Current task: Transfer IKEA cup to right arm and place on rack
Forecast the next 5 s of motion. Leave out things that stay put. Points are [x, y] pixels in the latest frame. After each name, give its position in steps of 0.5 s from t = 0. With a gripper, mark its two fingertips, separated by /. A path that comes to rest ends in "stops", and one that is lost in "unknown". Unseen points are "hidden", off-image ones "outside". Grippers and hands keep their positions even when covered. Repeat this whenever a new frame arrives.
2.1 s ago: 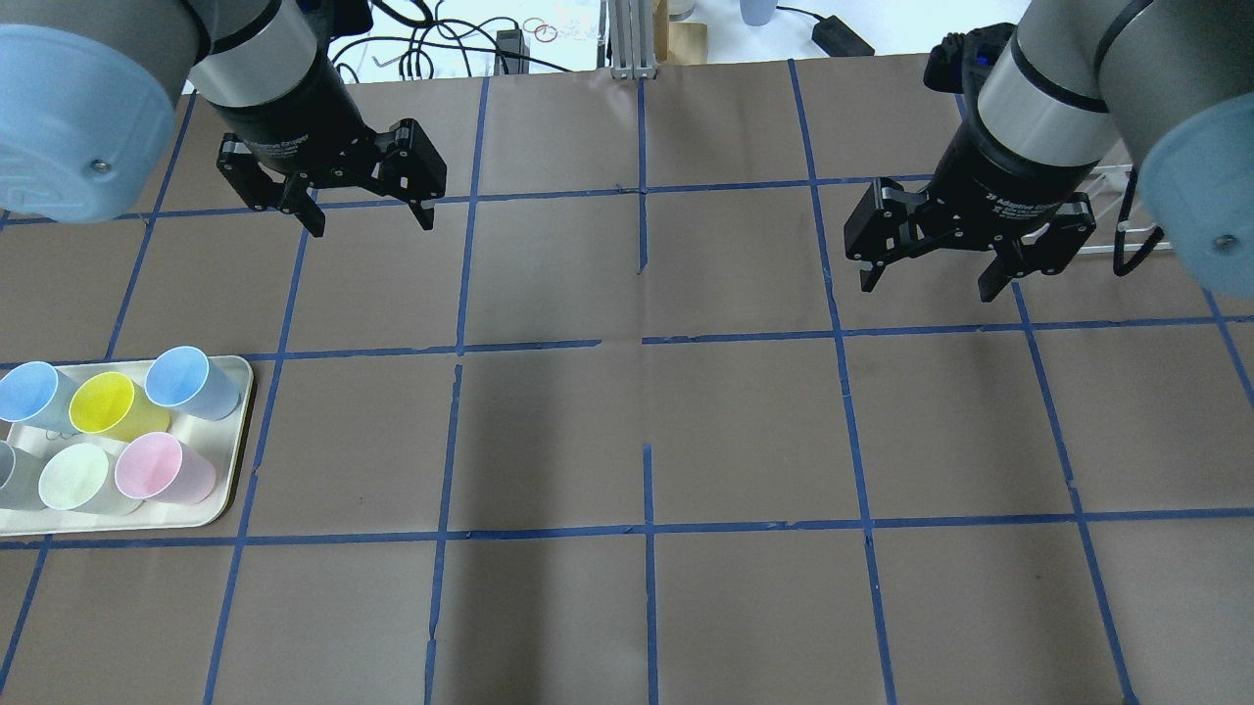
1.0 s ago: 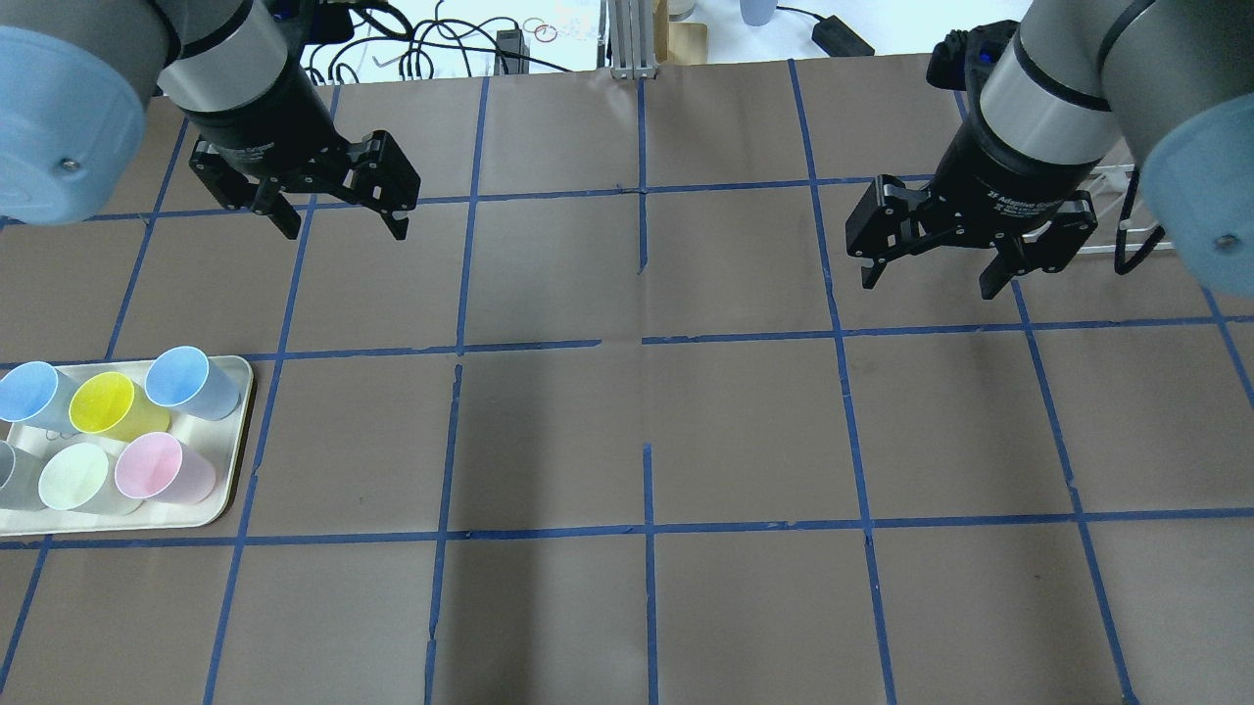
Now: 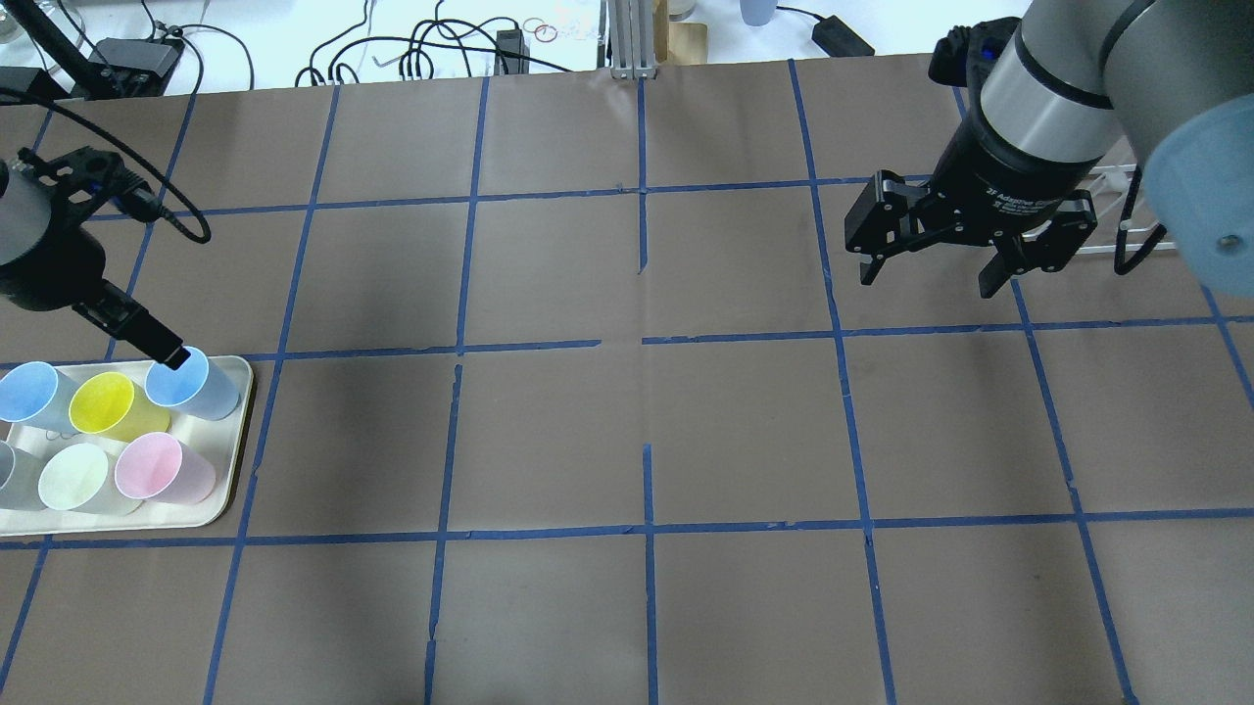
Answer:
pink plastic cup: [165, 470] [165, 470] [165, 470] [165, 470] [165, 470] [165, 470] [165, 470] [165, 468] [167, 461] [225, 430] [338, 379]
robot's left gripper: [117, 317]/[179, 357] [89, 388]/[137, 431] [105, 409]/[147, 450] [117, 416]/[155, 450] [131, 426]/[164, 457] [136, 432]/[169, 464] [143, 438]/[168, 462] [154, 450]/[156, 452] [146, 444]/[148, 445] [174, 432]/[175, 432] [316, 380]/[317, 380]
robot's right gripper: [872, 275]/[980, 287] [876, 272]/[985, 284] [879, 271]/[990, 282] [884, 269]/[999, 280] [885, 270]/[1000, 282] [886, 273]/[1001, 285] [884, 275]/[999, 287] [882, 275]/[997, 288] [888, 287]/[1005, 299] [881, 289]/[996, 302] [812, 257]/[911, 289]

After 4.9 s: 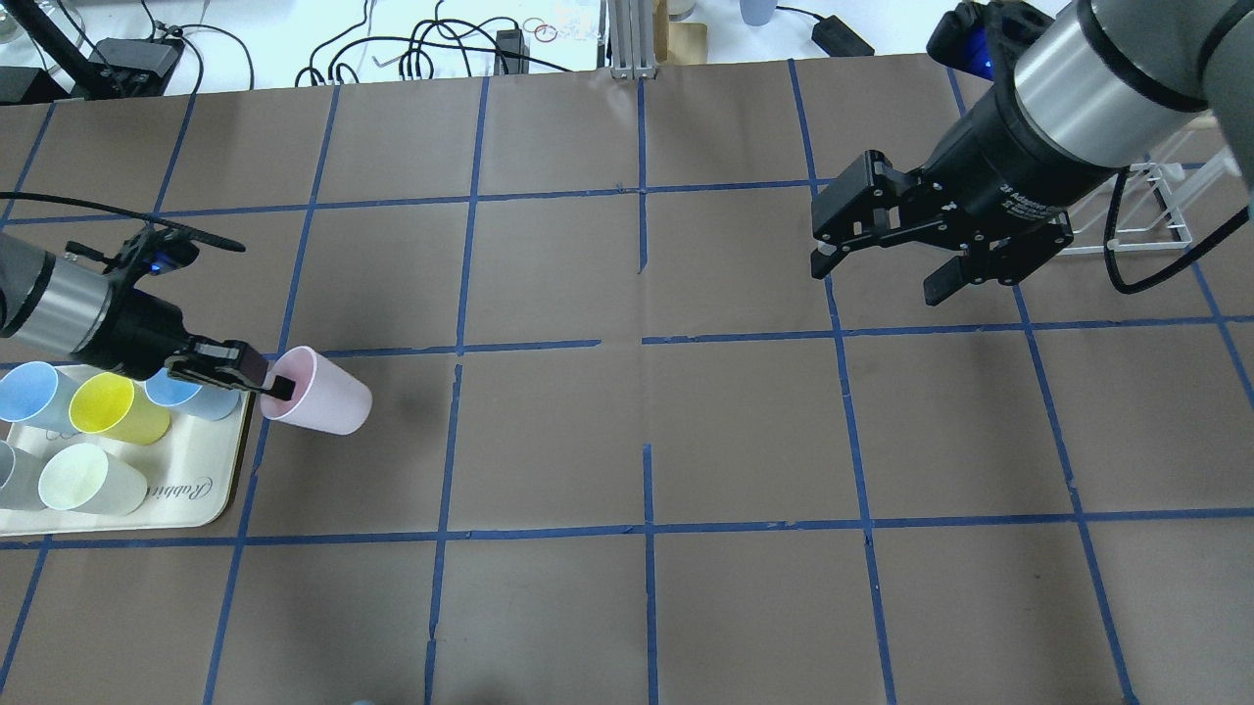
pink plastic cup: [316, 392] [465, 297] [560, 187] [601, 97] [616, 93] [630, 90] [637, 89] [638, 91] [637, 93] [653, 85] [732, 46]
robot's left gripper: [292, 390]/[293, 390] [440, 312]/[441, 311] [535, 215]/[535, 213] [577, 143]/[577, 140] [600, 135]/[600, 132] [612, 133]/[612, 131] [613, 134]/[613, 132] [613, 137]/[613, 135] [612, 138]/[612, 136] [613, 139]/[613, 137] [601, 174]/[599, 92]
robot's right gripper: [819, 265]/[921, 292] [770, 159]/[836, 235] [763, 93]/[795, 194] [765, 58]/[771, 175] [767, 0]/[759, 140] outside/[738, 128] [709, 2]/[705, 143] [684, 19]/[684, 158] [660, 44]/[663, 153] [665, 45]/[668, 143] [747, 1]/[740, 98]

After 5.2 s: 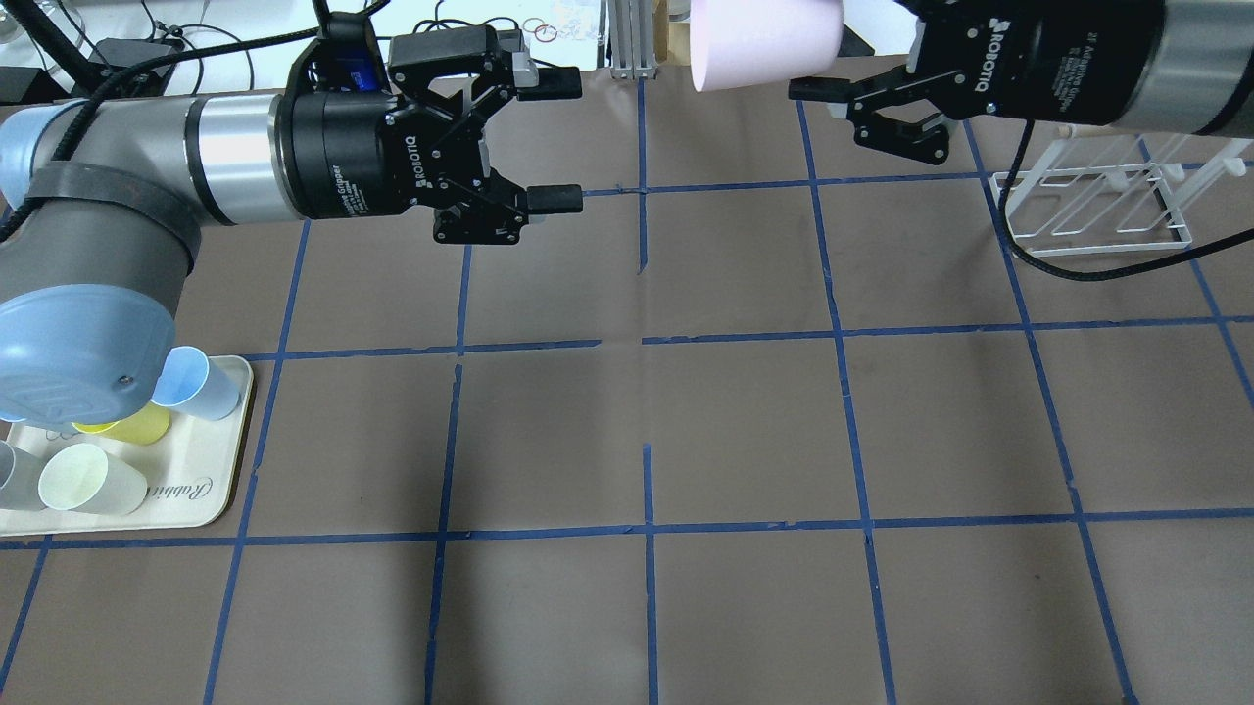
pink plastic cup: [764, 29] [887, 105] [999, 218] [1094, 217] [1136, 181] [1139, 159] [1142, 158] [1142, 158] [1130, 167] [1118, 181] [1110, 193]
robot's left gripper: [588, 189]/[589, 89] [523, 195]/[567, 118] [439, 211]/[520, 172] [328, 222]/[425, 209] [295, 232]/[396, 224] stops
robot's right gripper: outside/[789, 82] [904, 66]/[915, 141] [1003, 195]/[1054, 233] [1105, 201]/[1173, 214] [1135, 153]/[1203, 157] [1136, 136]/[1201, 138] [1149, 136]/[1211, 140] [1139, 138]/[1199, 143] [1127, 146]/[1185, 152] [1115, 160]/[1171, 166] [1106, 171]/[1161, 178]

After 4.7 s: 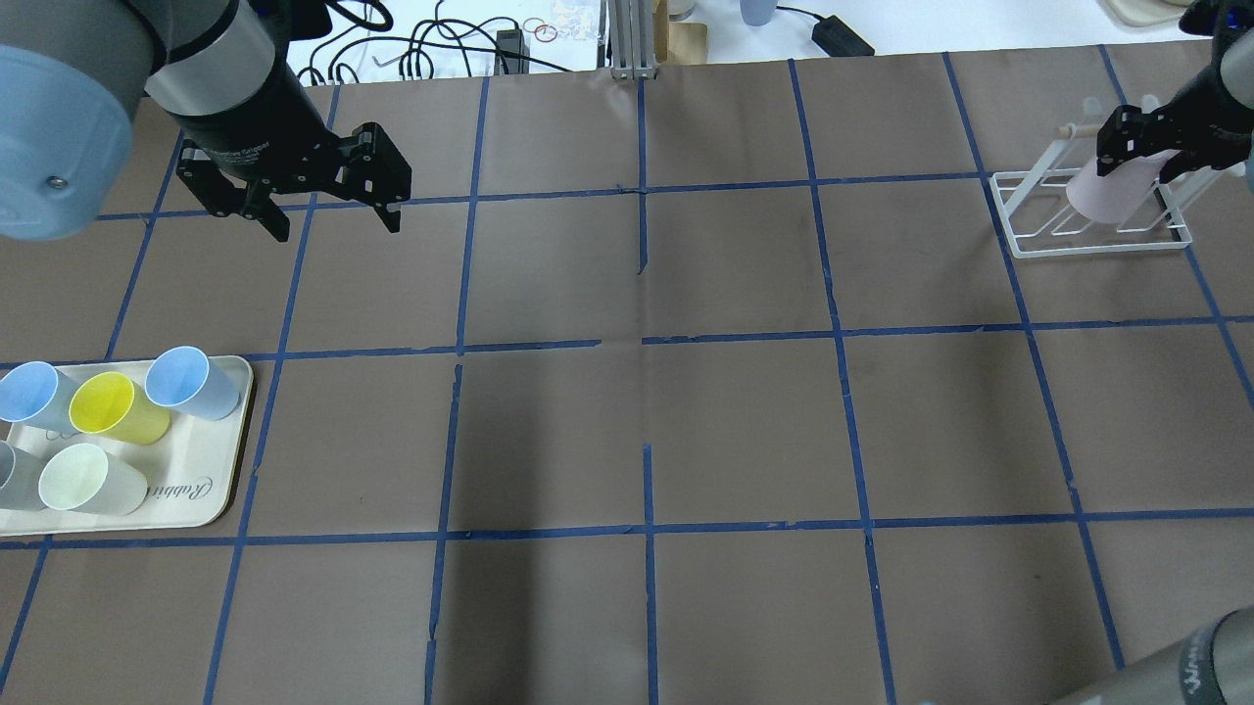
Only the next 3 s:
pink plastic cup: [1115, 186] [1108, 197] [1103, 202] stops
robot's right gripper: [1111, 165]/[1167, 171] [1103, 176]/[1157, 182] [1096, 180]/[1158, 188] [1103, 173]/[1189, 183] [1110, 190]/[1210, 201] [1000, 222]/[1107, 228] [939, 238]/[1047, 239]

